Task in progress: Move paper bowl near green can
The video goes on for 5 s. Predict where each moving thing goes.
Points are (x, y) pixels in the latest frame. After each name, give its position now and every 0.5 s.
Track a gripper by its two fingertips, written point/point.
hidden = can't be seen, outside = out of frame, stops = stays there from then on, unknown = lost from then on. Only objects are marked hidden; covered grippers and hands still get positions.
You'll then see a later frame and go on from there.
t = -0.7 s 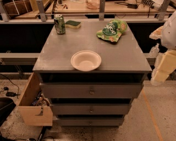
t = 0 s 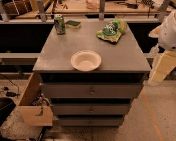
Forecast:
robot gripper: (149, 35)/(152, 83) (147, 41)/(152, 93) (143, 40)/(149, 92) (138, 35)/(144, 85) (133, 29)/(140, 78) (119, 31)/(128, 80) (104, 34)/(115, 81) (92, 37)/(103, 82) (84, 44)/(93, 82) (78, 54)/(84, 79) (77, 61)/(80, 73)

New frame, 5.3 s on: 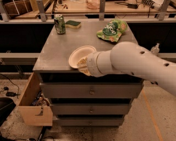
white paper bowl: (83, 57) (83, 50) (83, 42) (82, 35) (79, 29) (73, 30) (70, 26) (72, 24) (75, 25) (74, 29) (74, 31)
robot gripper: (77, 65)/(78, 69) (78, 58)/(79, 61) (79, 50)/(80, 53) (79, 42)/(80, 46) (76, 35)/(77, 38) (72, 35)/(73, 38) (70, 30)/(71, 33) (72, 27)/(73, 30) (75, 28)/(75, 31) (74, 32)/(75, 35) (73, 34)/(74, 36)

